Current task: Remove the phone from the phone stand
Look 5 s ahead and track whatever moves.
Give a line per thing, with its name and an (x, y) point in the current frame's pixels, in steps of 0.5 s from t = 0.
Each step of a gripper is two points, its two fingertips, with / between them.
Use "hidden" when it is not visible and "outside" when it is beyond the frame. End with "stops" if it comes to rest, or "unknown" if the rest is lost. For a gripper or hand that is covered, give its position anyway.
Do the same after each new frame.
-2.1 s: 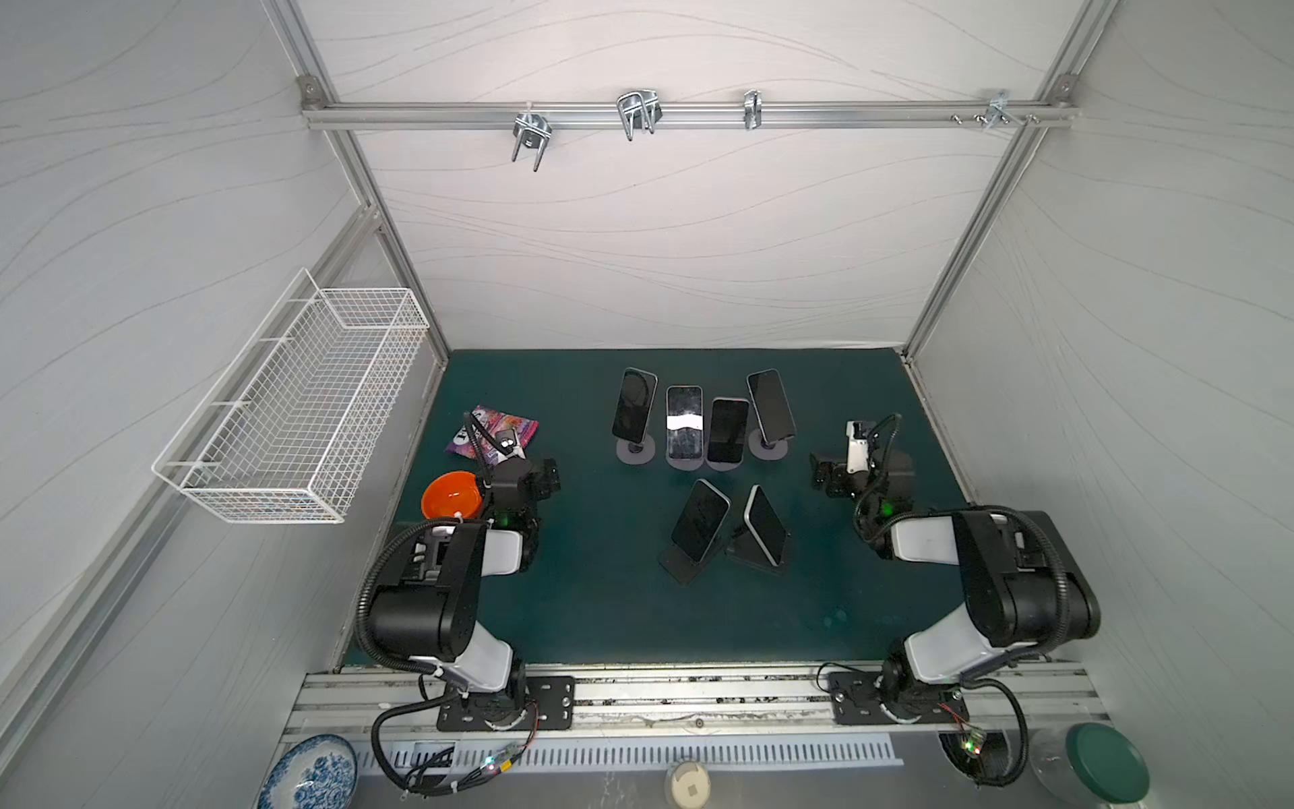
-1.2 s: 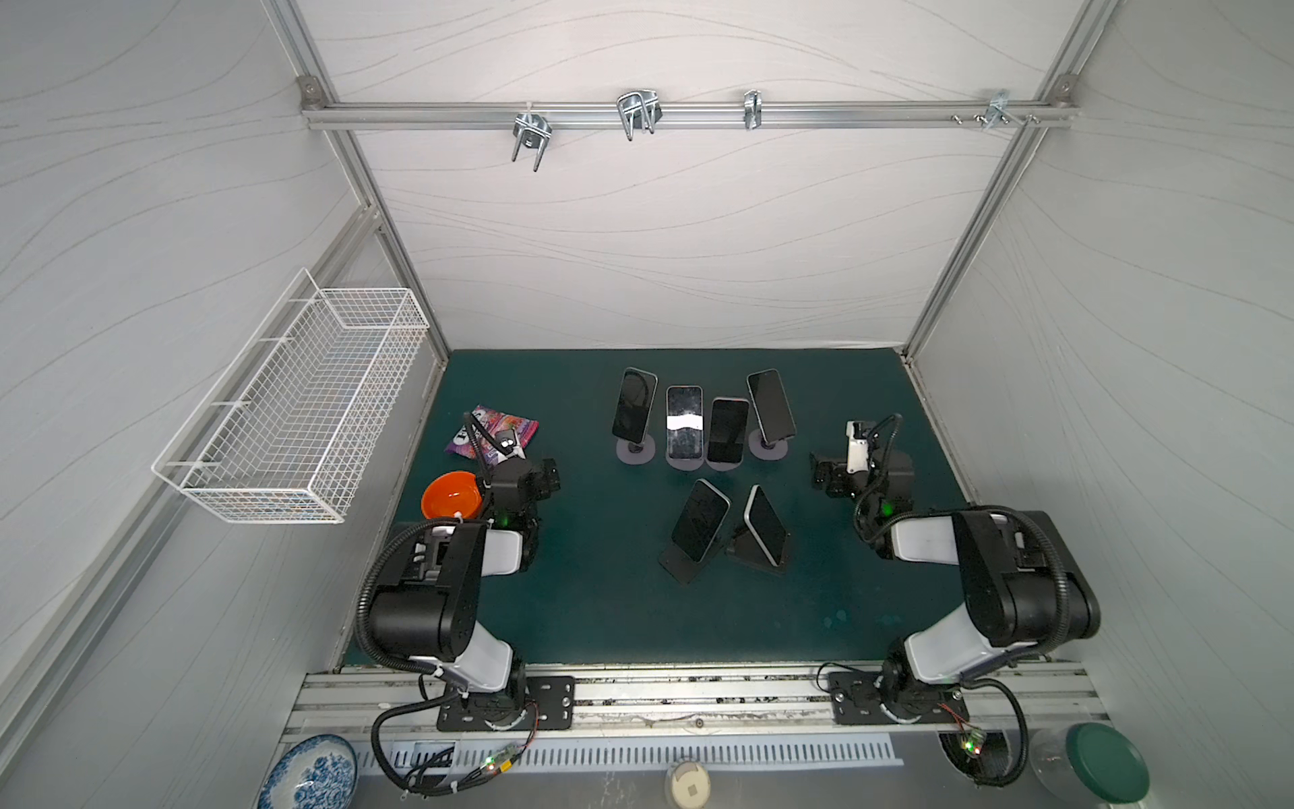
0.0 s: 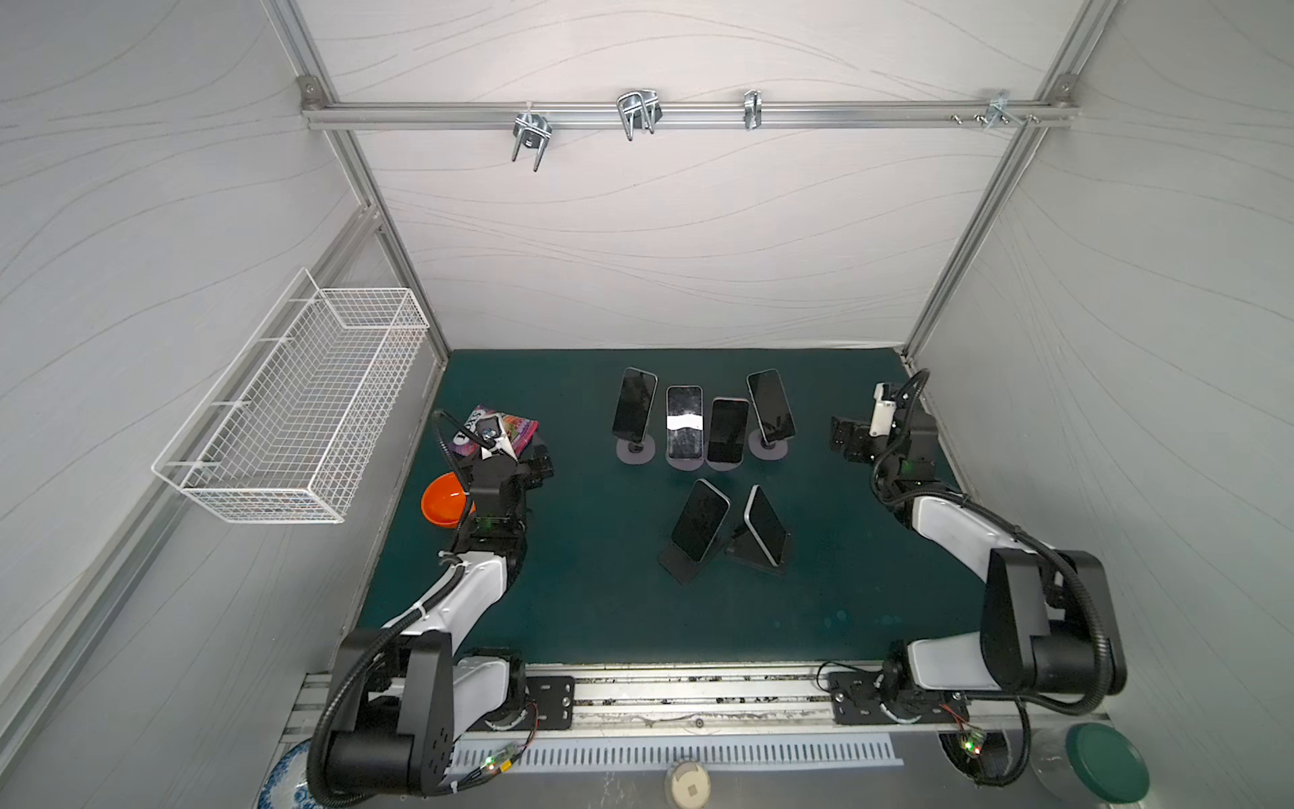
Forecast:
left gripper: (546, 447)/(524, 447) (532, 397)/(509, 398) (547, 382)/(529, 383) (601, 422)/(584, 419) (627, 481)/(619, 472) (640, 534)/(631, 525) (663, 556)/(652, 541) (683, 568)/(670, 549) (701, 563)/(683, 540) (709, 559)/(688, 531) (716, 553)/(689, 527)
right gripper: (833, 423)/(849, 421) (864, 390)/(878, 387) (876, 366)/(883, 360) (824, 429)/(823, 419) (777, 515)/(782, 502) (764, 528)/(772, 512) (763, 537)/(771, 522) (763, 544)/(771, 530) stops

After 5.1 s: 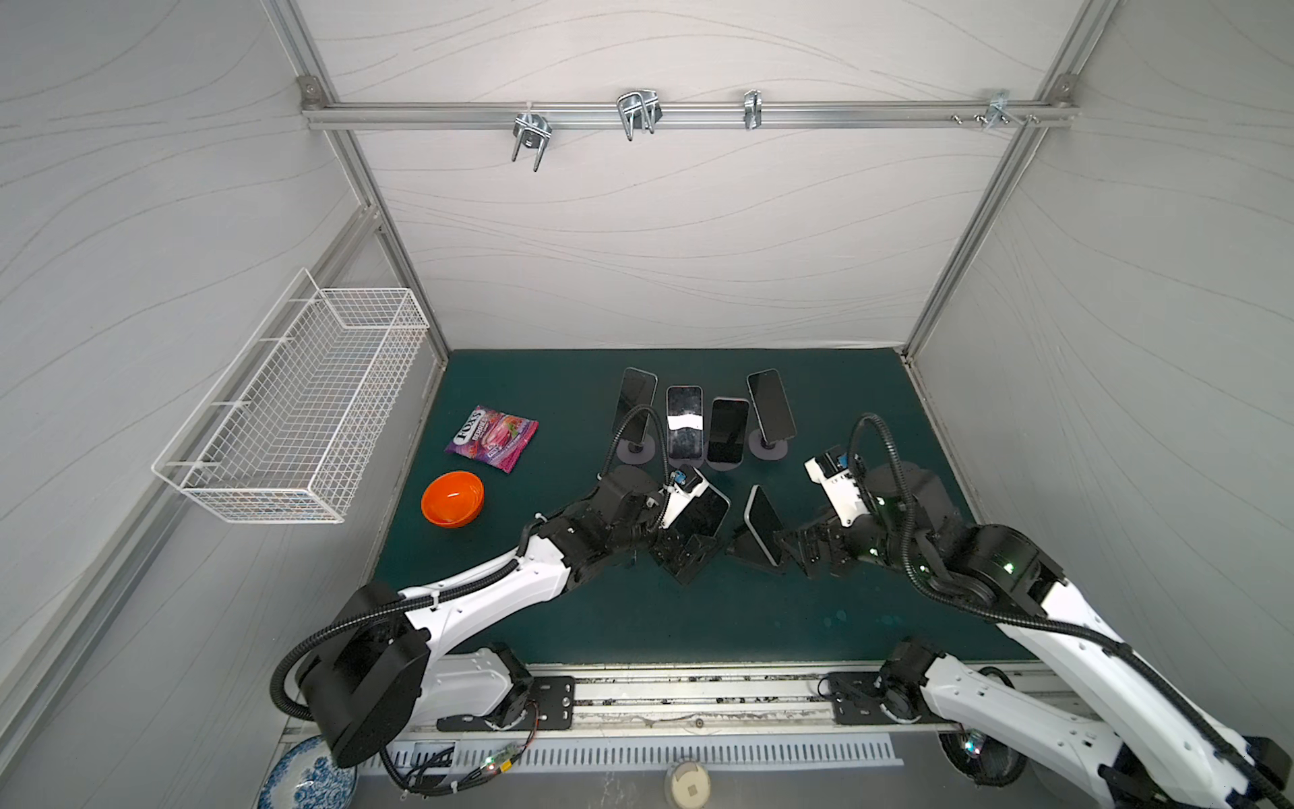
right gripper: (772, 544)/(778, 530) (772, 543)/(778, 530) (772, 542)/(778, 530) (758, 542)/(766, 530) (758, 542)/(766, 530) (745, 544)/(754, 529) stops

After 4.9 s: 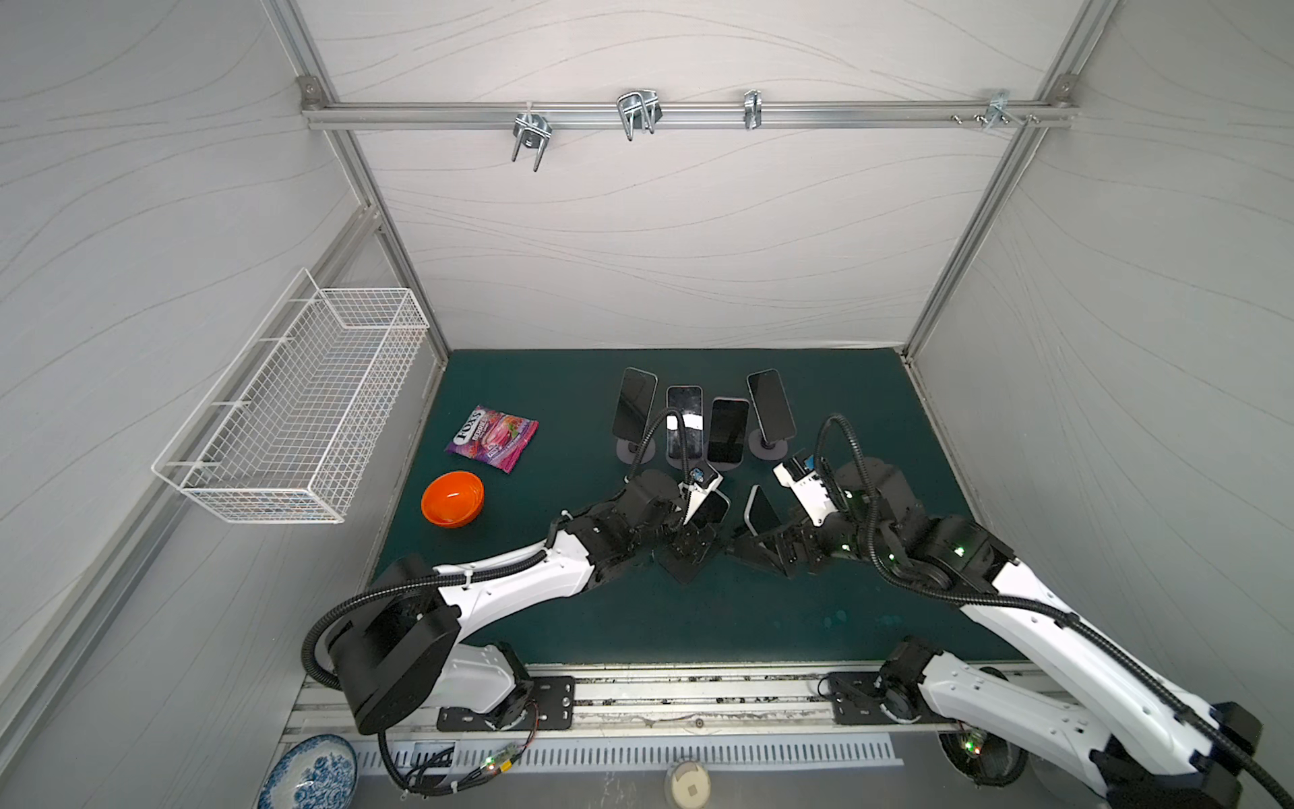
black smartphone: (700, 520) (700, 520) (700, 520) (700, 520) (700, 520) (700, 520) (698, 516) (681, 512) (649, 518) (610, 518) (584, 518)
left gripper: (722, 540)/(687, 514) (722, 538)/(687, 514) (720, 536)/(687, 514) (716, 534)/(685, 516) (714, 534)/(685, 516) (714, 534)/(685, 516) (712, 530)/(683, 512) (698, 524)/(667, 508) (665, 526)/(633, 514) (629, 519)/(593, 514) (604, 516)/(566, 513)
right gripper: (736, 548)/(746, 532) (736, 548)/(746, 532) (736, 548)/(746, 534) (736, 548)/(746, 534) (738, 548)/(748, 534) (739, 548)/(750, 534) (740, 548)/(750, 534) (728, 544)/(738, 530) (693, 530)/(706, 516) (676, 536)/(688, 520) (660, 539)/(673, 522)

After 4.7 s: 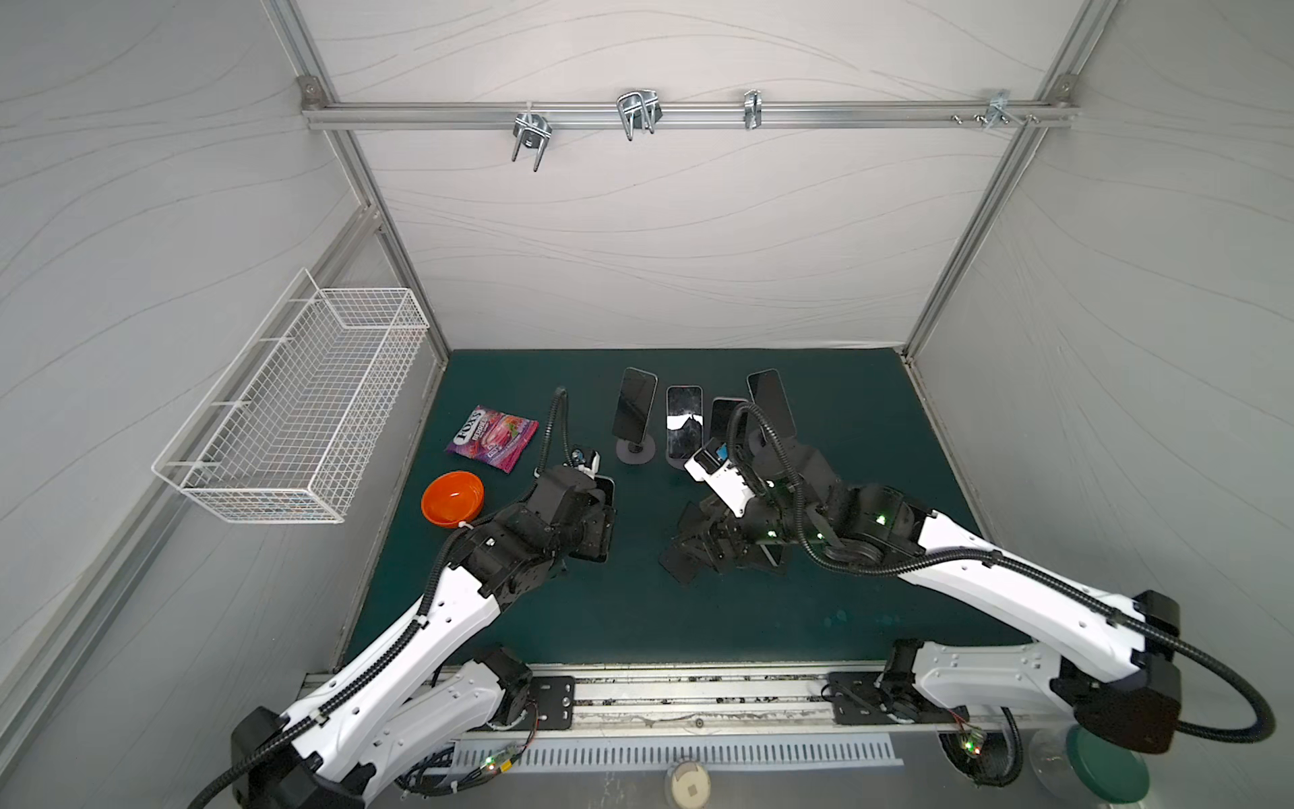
black smartphone: (592, 518) (577, 519) (561, 519) (548, 509) (541, 502) stops
left gripper: (613, 516)/(574, 514) (597, 516)/(559, 512) (584, 515)/(545, 511) (570, 503)/(532, 499) (563, 497)/(525, 493) (559, 500)/(521, 496) stops
right gripper: (669, 540)/(681, 524) (653, 537)/(666, 521) (637, 535)/(651, 518) (632, 546)/(648, 527) (631, 549)/(647, 529) (632, 541)/(648, 521) (633, 535)/(649, 514) (633, 531)/(649, 511) (634, 528)/(651, 509) (639, 526)/(655, 508) (645, 524)/(660, 506)

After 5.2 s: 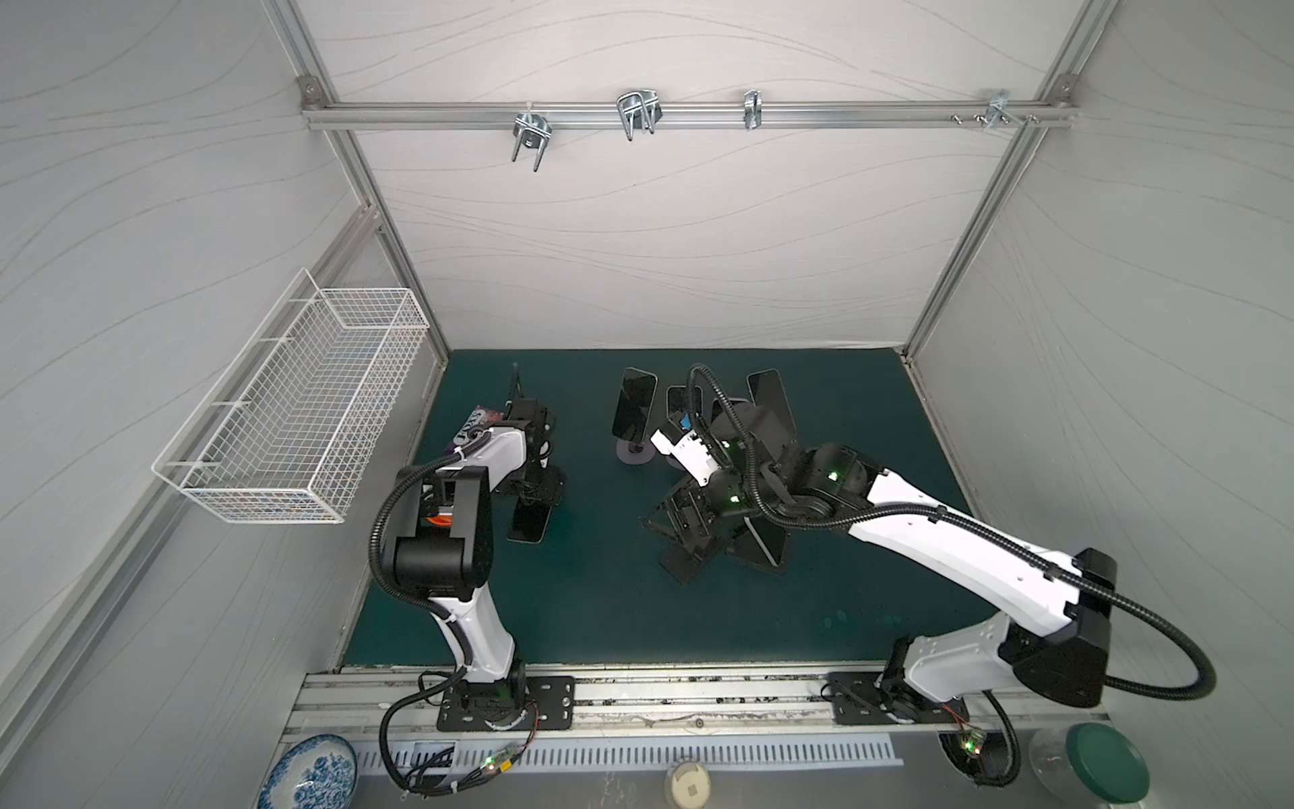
left gripper: (560, 498)/(514, 493) (560, 473)/(518, 469) (609, 481)/(576, 473) (620, 506)/(593, 501) (632, 531)/(609, 529) (643, 543)/(623, 542) (656, 539)/(638, 535) (677, 548)/(661, 530) (710, 550)/(689, 522) (720, 548)/(693, 520) (720, 548)/(693, 520)
right gripper: (647, 524)/(661, 506) (647, 536)/(661, 518) (647, 540)/(661, 524) (670, 551)/(681, 536) (692, 562)/(702, 549) (716, 566)/(725, 553) (730, 551)/(738, 539) (730, 550)/(738, 538) (734, 556)/(744, 542) (744, 578)/(752, 566) (744, 598)/(751, 592)

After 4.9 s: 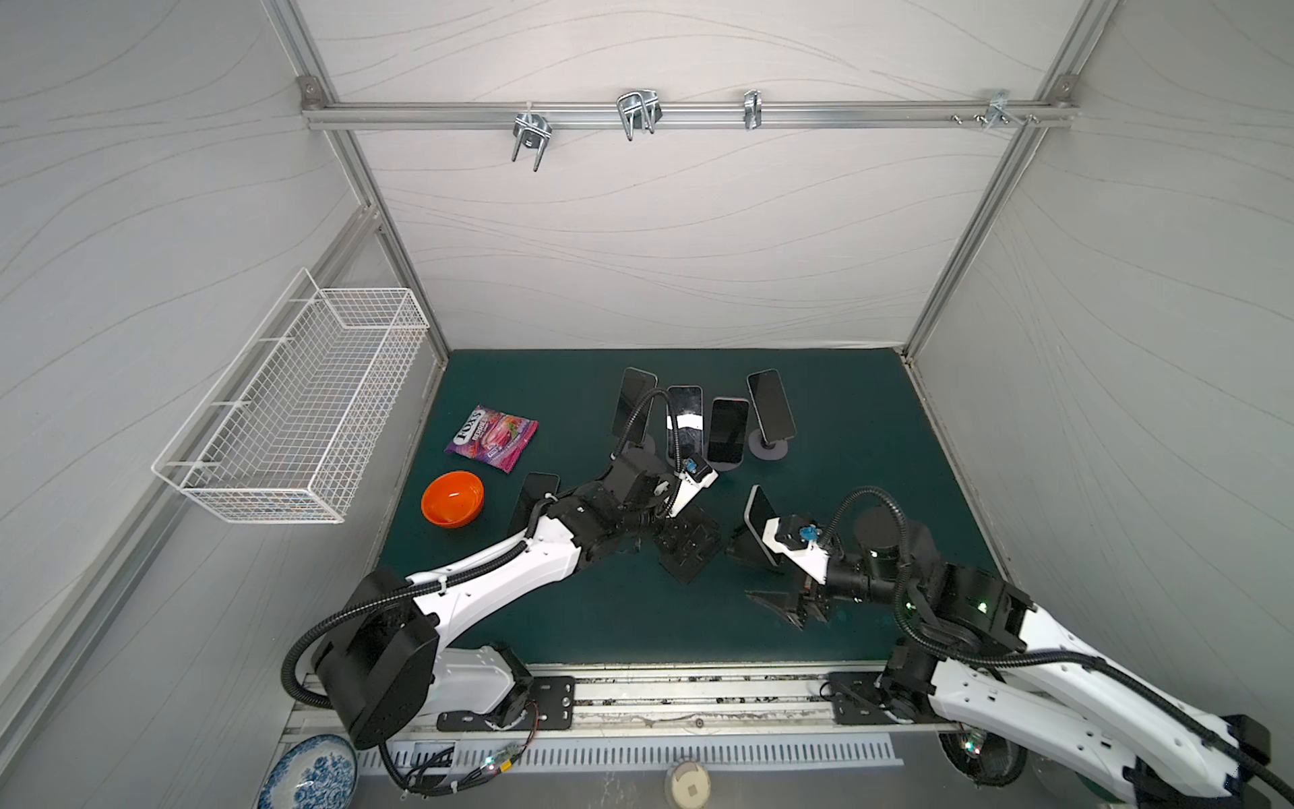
black phone stand: (689, 542) (689, 542) (689, 542) (689, 542) (689, 542) (689, 542) (689, 542) (689, 542) (687, 538) (679, 520) (659, 508)
left gripper: (720, 548)/(693, 520) (720, 548)/(692, 522) (720, 548)/(690, 522) (720, 548)/(687, 524) (718, 546)/(685, 524) (716, 546)/(683, 526) (714, 544)/(683, 526) (710, 542)/(683, 526) (710, 536)/(681, 520) (702, 518)/(673, 502) (681, 506)/(653, 489)
right gripper: (744, 597)/(750, 591) (746, 603)/(752, 597) (749, 590)/(757, 584) (754, 568)/(764, 560) (758, 562)/(770, 556) (762, 558)/(776, 552) (766, 556)/(780, 550) (766, 556)/(780, 550) (754, 570)/(764, 562) (726, 554)/(736, 546) (708, 532)/(716, 524)

